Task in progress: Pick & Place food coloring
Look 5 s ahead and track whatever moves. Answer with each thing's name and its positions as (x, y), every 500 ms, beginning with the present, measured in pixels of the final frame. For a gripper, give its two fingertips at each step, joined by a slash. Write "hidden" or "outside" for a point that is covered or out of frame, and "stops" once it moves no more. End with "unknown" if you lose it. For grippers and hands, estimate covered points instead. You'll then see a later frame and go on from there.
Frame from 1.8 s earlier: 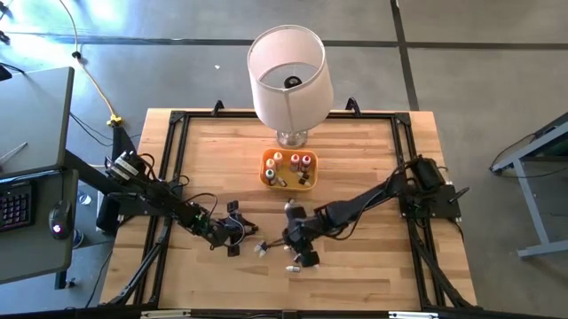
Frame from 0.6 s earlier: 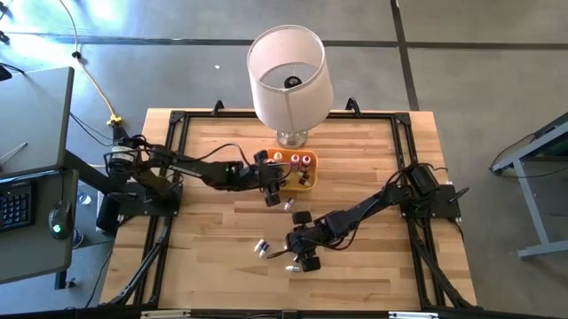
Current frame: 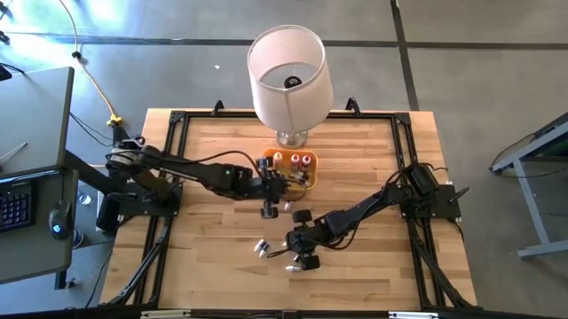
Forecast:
small white-capped food coloring bottle: (288, 243) (291, 206) hidden hidden hidden (302, 175) stops
small blue food coloring bottle: (259, 245) (259, 245) (259, 245) (259, 245) (259, 245) (259, 245) (259, 244) (261, 234) (265, 211) hidden hidden
robot's left gripper: (283, 180)/(284, 190) (263, 176)/(265, 187) (244, 177)/(247, 189) (230, 199)/(234, 210) (255, 241)/(259, 250) (257, 240)/(261, 248) (257, 238)/(261, 246) (258, 239)/(260, 243) (264, 208)/(266, 211) (284, 174)/(286, 177) (284, 175)/(287, 183)
robot's right gripper: (293, 246)/(293, 241) (289, 214)/(290, 209) (297, 177)/(298, 172) (297, 184)/(299, 175) (293, 195)/(295, 185) (287, 229)/(287, 219) (288, 233)/(287, 224) (288, 233)/(287, 224) (293, 240)/(292, 231) (302, 239)/(302, 230) (305, 237)/(303, 228)

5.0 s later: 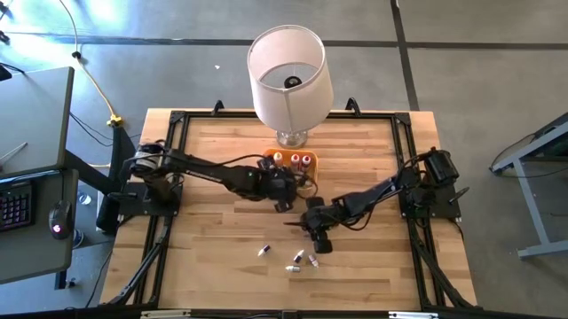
small brown food coloring bottle: (298, 256) (298, 256) (298, 256) (298, 256) (294, 253) (292, 198) (294, 183) stops
robot's left gripper: (284, 175)/(287, 183) (258, 185)/(260, 193) (238, 229)/(240, 238) (226, 229)/(230, 236) (229, 219)/(234, 225) (237, 213)/(242, 218) (260, 225)/(264, 232) (265, 235)/(269, 246) (261, 240)/(265, 251) (257, 238)/(259, 249) (251, 239)/(252, 250)
robot's right gripper: (305, 237)/(303, 228) (302, 254)/(299, 245) (299, 265)/(294, 256) (299, 257)/(296, 249) (294, 255)/(293, 251) (293, 198)/(294, 193) (305, 178)/(307, 173) (300, 180)/(303, 173) (300, 181)/(302, 173) stops

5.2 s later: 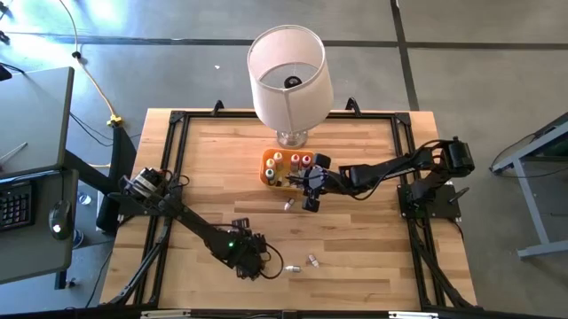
small pink food coloring bottle: (313, 261) (313, 261) (313, 261) (313, 261) (313, 261) (313, 261) hidden hidden hidden (288, 214) (280, 205)
robot's left gripper: (251, 240)/(252, 249) (268, 229)/(268, 232) (289, 180)/(291, 184) (291, 181)/(294, 188) (270, 176)/(273, 186) (231, 173)/(236, 182) (242, 195)/(246, 204) (243, 197)/(246, 206) (243, 199)/(246, 209) stops
robot's right gripper: (297, 185)/(300, 177) (304, 201)/(305, 193) (335, 208)/(337, 201) (330, 205)/(332, 198) (315, 204)/(318, 197) (308, 228)/(312, 220) (315, 267)/(319, 260) (314, 263)/(319, 257) (317, 258)/(320, 251) (310, 237)/(310, 237) (302, 224)/(302, 220)

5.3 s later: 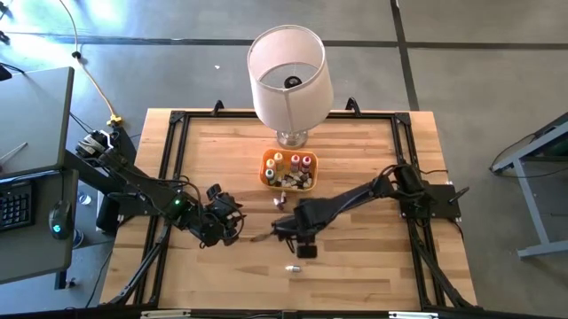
small grey food coloring bottle: (293, 269) hidden hidden hidden hidden hidden hidden (283, 177) stops
robot's right gripper: (303, 236)/(303, 229) (295, 273)/(293, 265) (293, 269)/(292, 262) (299, 266)/(299, 259) (289, 246)/(289, 242) (289, 177)/(290, 173) (284, 187)/(286, 178) (277, 205)/(280, 196) (277, 207)/(279, 199) stops

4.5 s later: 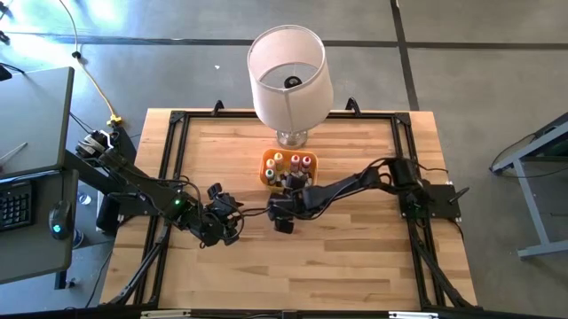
robot's left gripper: (244, 205)/(247, 214) (243, 204)/(247, 213) (243, 204)/(247, 213) (243, 204)/(247, 213) (243, 204)/(247, 213) (243, 204)/(247, 213) (243, 204)/(247, 213) (243, 204)/(247, 213) (243, 204)/(247, 213) (243, 204)/(247, 213) (222, 181)/(227, 190)
robot's right gripper: (280, 207)/(283, 199) (281, 208)/(281, 201) (284, 193)/(284, 189) (297, 178)/(299, 172) (285, 197)/(285, 189) (286, 201)/(286, 193) (290, 201)/(290, 193) (288, 200)/(288, 195) (285, 187)/(286, 183) (290, 176)/(291, 169) (307, 160)/(309, 152)

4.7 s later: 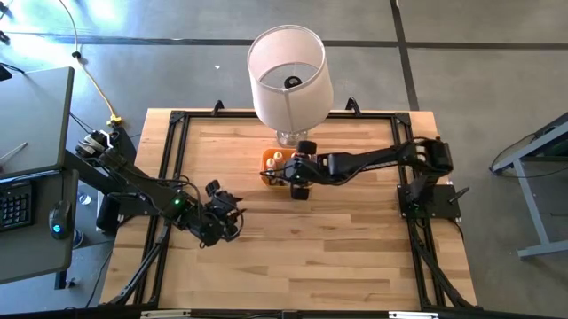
robot's left gripper: (243, 200)/(247, 209) (209, 171)/(213, 179) (218, 193)/(216, 203) (217, 183)/(217, 193) (220, 190)/(219, 199) stops
robot's right gripper: (290, 172)/(291, 165) (322, 164)/(324, 155) (339, 181)/(339, 173) (360, 179)/(361, 170) (358, 184)/(358, 175) stops

